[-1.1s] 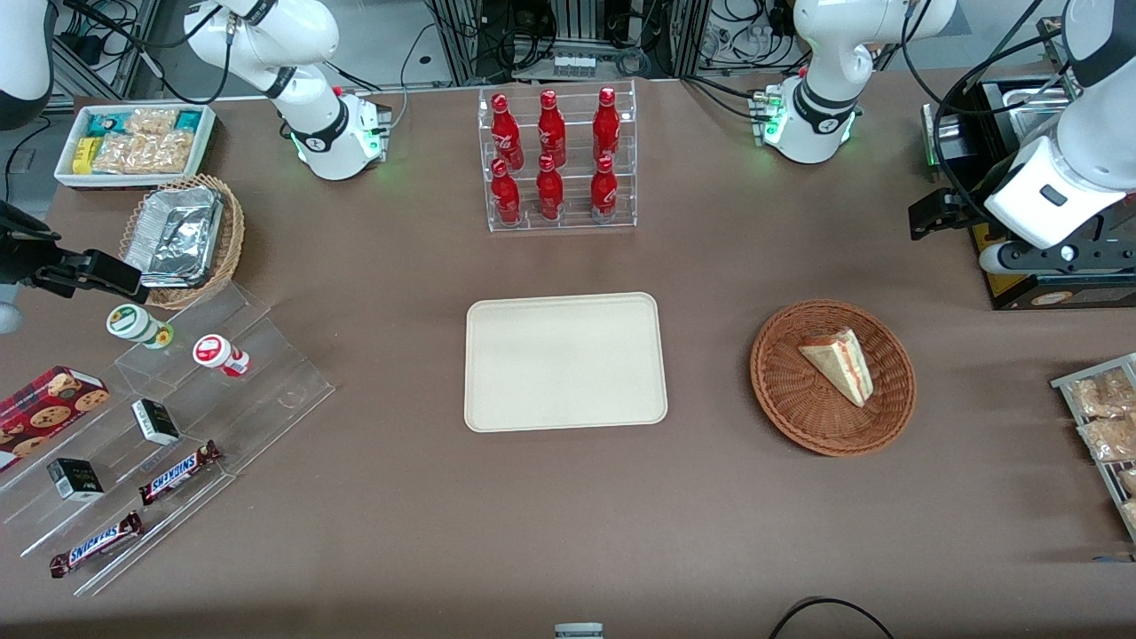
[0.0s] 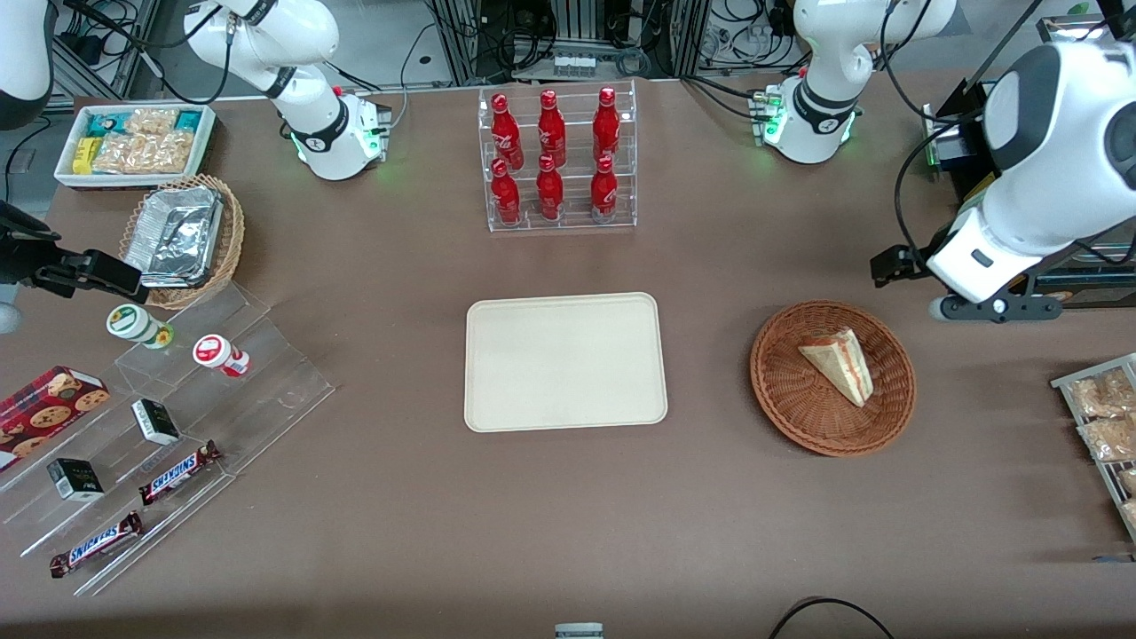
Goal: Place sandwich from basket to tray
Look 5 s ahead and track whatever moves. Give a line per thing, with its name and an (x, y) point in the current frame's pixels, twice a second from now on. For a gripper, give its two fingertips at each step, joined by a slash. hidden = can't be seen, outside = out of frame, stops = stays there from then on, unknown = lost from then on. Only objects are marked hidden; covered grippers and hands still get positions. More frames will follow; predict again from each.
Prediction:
triangular sandwich: (840, 364) (840, 364) (840, 364) (840, 364) (840, 364) (840, 364) (840, 365) (841, 365) (827, 361) (746, 359) (646, 366)
gripper: (880, 282)/(943, 281) (857, 307)/(915, 307) (846, 315)/(901, 314) (844, 342)/(890, 323) (839, 357)/(875, 327) (828, 363)/(862, 332) (826, 365)/(852, 341) (838, 356)/(844, 350) (826, 348)/(833, 344) (736, 333)/(743, 331) (639, 337)/(647, 336)

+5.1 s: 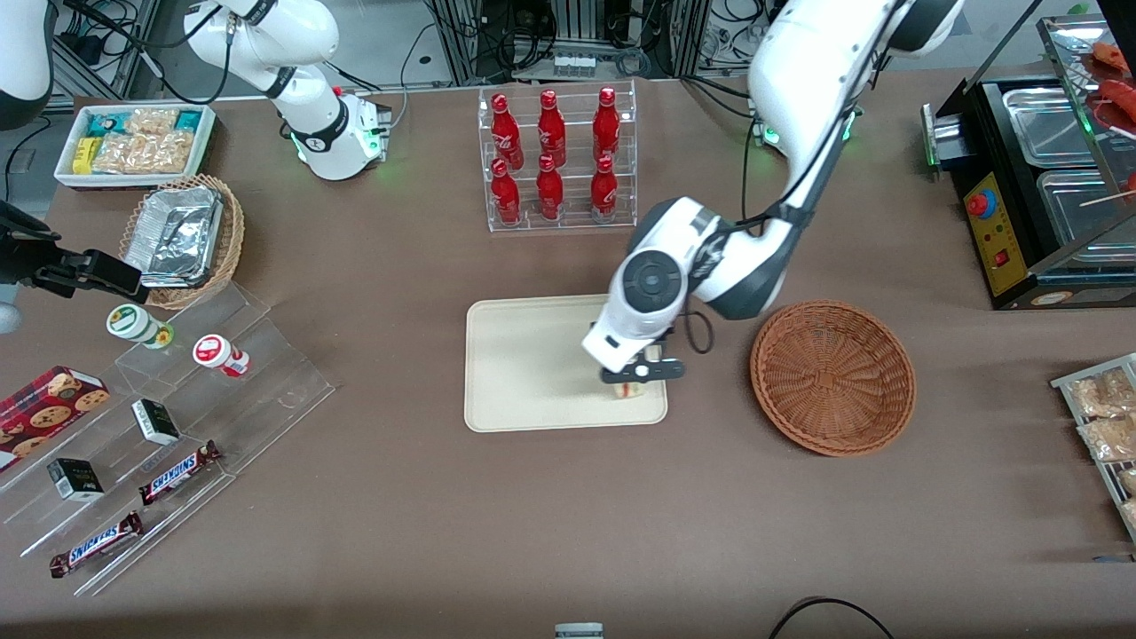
triangular sandwich: (623, 367) (577, 369) (562, 366) stops
gripper: (624, 339)/(632, 338) (570, 346)/(578, 346) (558, 346)/(565, 345) (557, 344)/(564, 343) (549, 345)/(574, 342) (540, 337)/(589, 330) (578, 322)/(634, 319) (682, 328)/(743, 325) (777, 289)/(842, 293) (879, 249)/(948, 252) (928, 226)/(1001, 225)

